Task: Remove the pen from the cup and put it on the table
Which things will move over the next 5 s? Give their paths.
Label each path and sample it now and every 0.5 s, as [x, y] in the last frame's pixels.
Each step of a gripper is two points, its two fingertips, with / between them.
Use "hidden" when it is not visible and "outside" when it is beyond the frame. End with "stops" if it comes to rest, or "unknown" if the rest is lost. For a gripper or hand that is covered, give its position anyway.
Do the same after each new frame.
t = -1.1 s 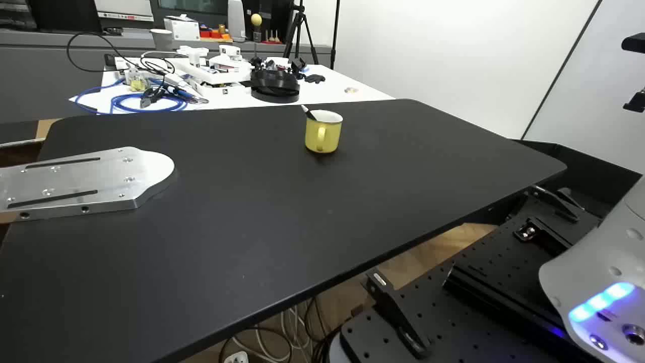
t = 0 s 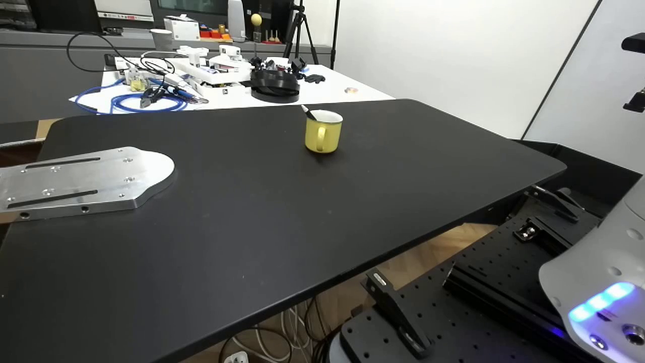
gripper: outside outside [447, 10]/[421, 3] [402, 40]/[378, 39] [364, 48]/[346, 57] [336, 56]/[323, 71] [319, 75]/[308, 91] [317, 75]/[307, 91] [315, 85]/[305, 101] [314, 91]/[306, 109] [315, 93]/[308, 111]

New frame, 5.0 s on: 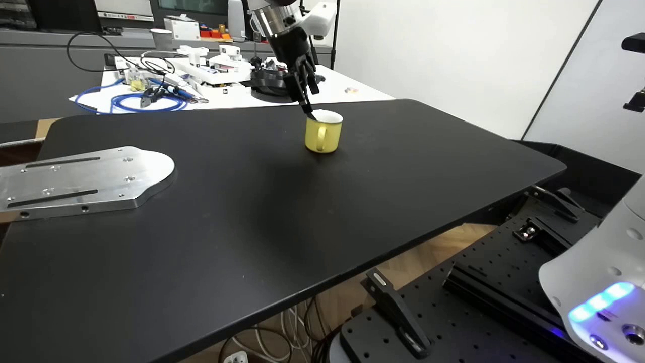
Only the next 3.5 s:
black and white pen: [319, 125] [319, 125] [319, 125] [320, 114] [331, 91] [358, 93] [391, 137] [407, 163]
gripper: [315, 93]/[308, 111] [310, 105]/[307, 113] [306, 109]/[305, 111] [307, 94]/[306, 97] [315, 64]/[314, 67] [352, 65]/[350, 67] [382, 115]/[381, 116] [391, 151]/[390, 152]

